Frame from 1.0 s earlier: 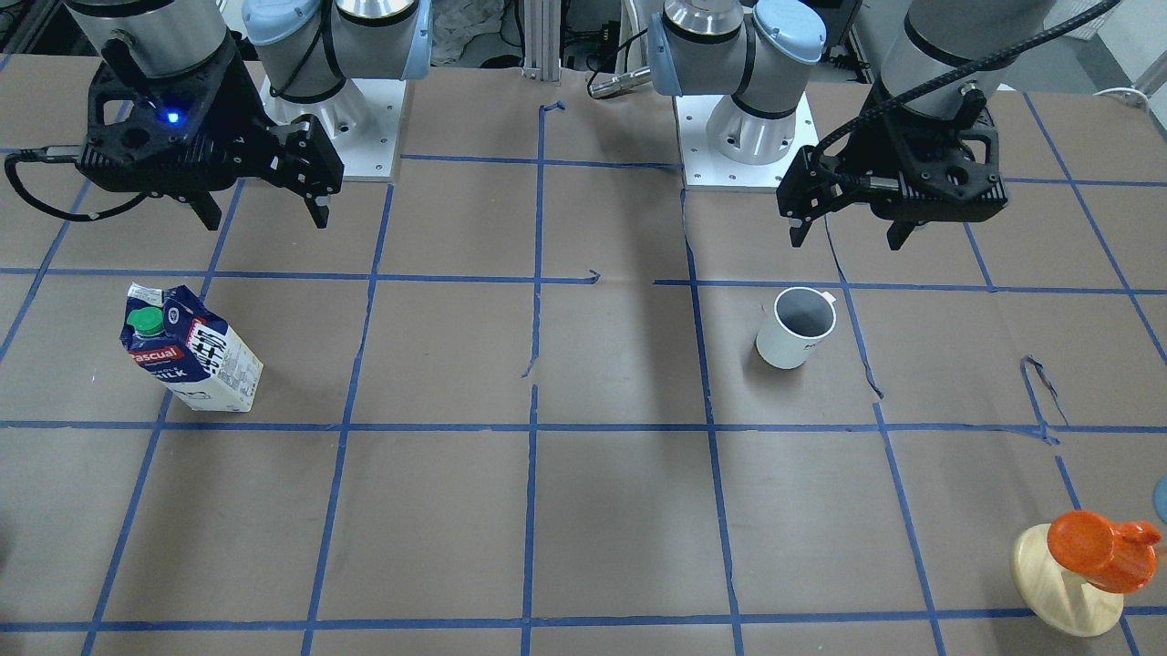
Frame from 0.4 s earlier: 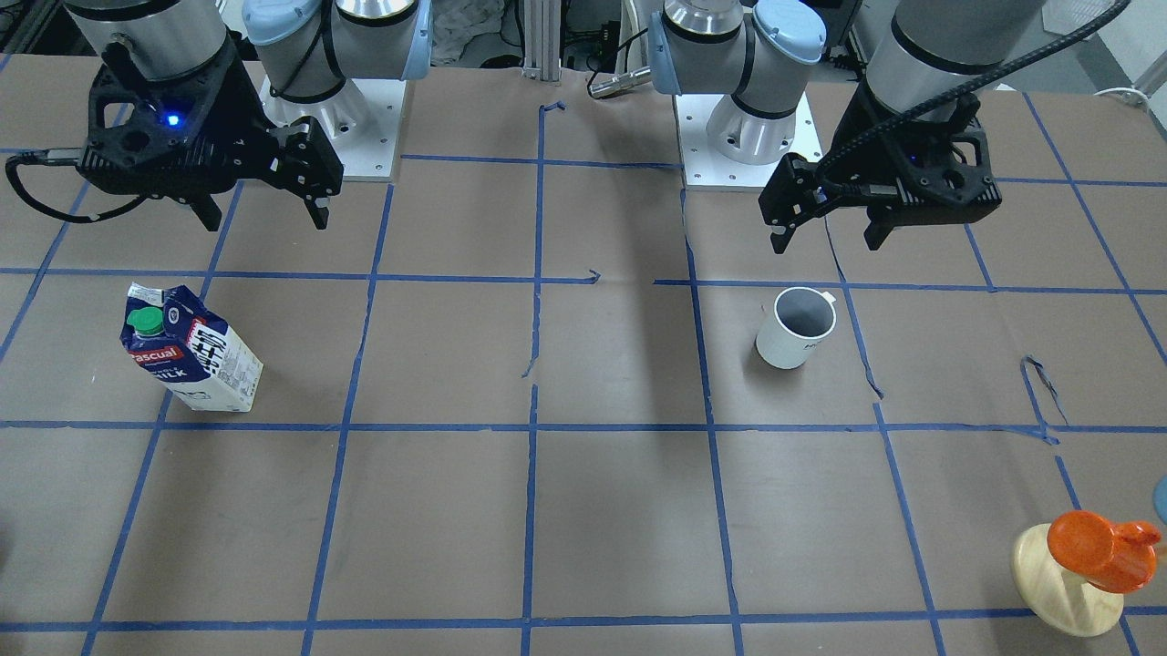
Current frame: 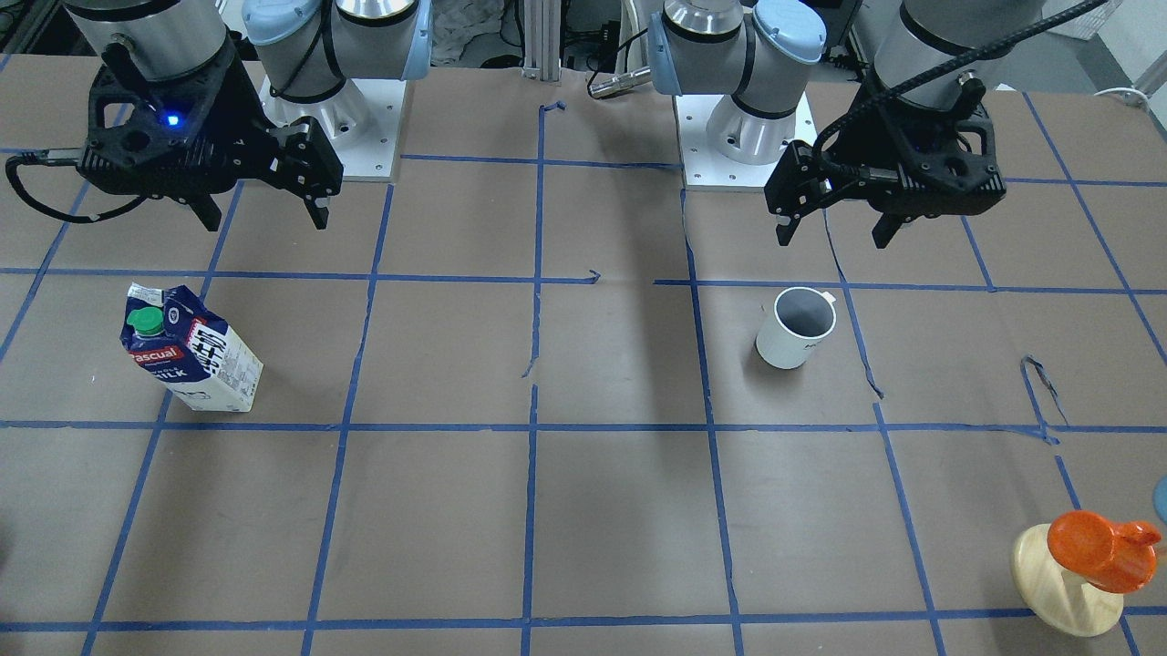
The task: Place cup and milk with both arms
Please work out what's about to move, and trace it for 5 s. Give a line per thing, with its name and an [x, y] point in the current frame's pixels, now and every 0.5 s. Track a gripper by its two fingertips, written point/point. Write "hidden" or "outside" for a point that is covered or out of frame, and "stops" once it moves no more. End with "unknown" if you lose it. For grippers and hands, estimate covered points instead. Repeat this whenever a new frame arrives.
blue and white milk carton: [193, 350] [193, 350] [193, 350] [193, 350] [193, 350] [193, 350] [193, 350] [193, 350] [192, 351] [190, 352] [284, 346]
white cup: [795, 328] [795, 328] [795, 328] [795, 328] [795, 328] [795, 328] [738, 333] [677, 337] [614, 346] [549, 355] [550, 355]
robot's left gripper: [872, 241]/[784, 240] [888, 246]/[801, 241] [975, 274]/[900, 270] [913, 313]/[850, 306] [875, 315]/[818, 308] [844, 319]/[806, 313] [810, 325]/[808, 325] [702, 331]/[699, 331] [617, 328]/[614, 328] [579, 334]/[576, 335] [586, 334]/[569, 337]
robot's right gripper: [319, 222]/[222, 223] [320, 222]/[223, 223] [320, 221]/[223, 223] [318, 223]/[222, 225] [240, 256]/[144, 256] [181, 333]/[91, 338] [196, 358]/[117, 360] [206, 336]/[131, 339] [203, 325]/[142, 328] [189, 318]/[159, 320] [246, 313]/[216, 317]

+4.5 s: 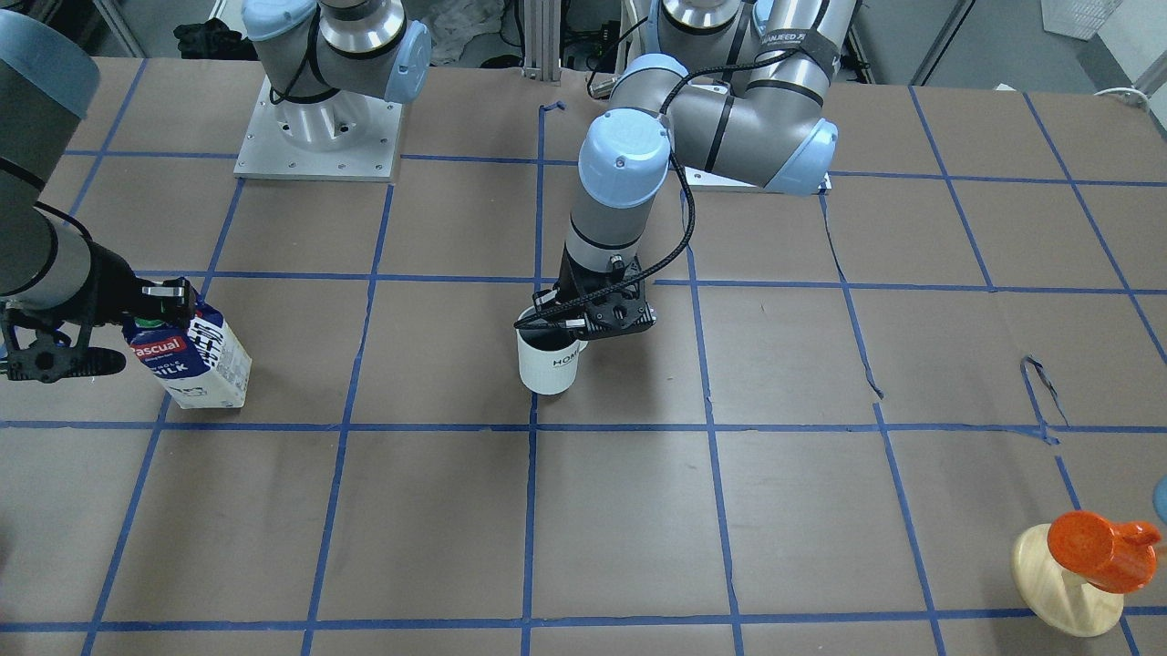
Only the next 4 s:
blue and white milk carton: [190, 352] [284, 346] [379, 340] [456, 335] [466, 340] stops
robot's left gripper: [579, 334]/[576, 335] [586, 334]/[569, 337] [707, 321]/[633, 317] [854, 279]/[768, 262] [887, 270]/[799, 252] [890, 266]/[801, 259] [870, 268]/[782, 267] [854, 270]/[767, 270] [843, 272]/[755, 270]
robot's right gripper: [189, 318]/[159, 320] [246, 313]/[216, 317] [382, 298]/[353, 301] [470, 291]/[444, 293] [481, 301]/[456, 302] [484, 302]/[451, 303] [472, 290]/[388, 292] [414, 257]/[318, 258] [337, 238]/[236, 240]

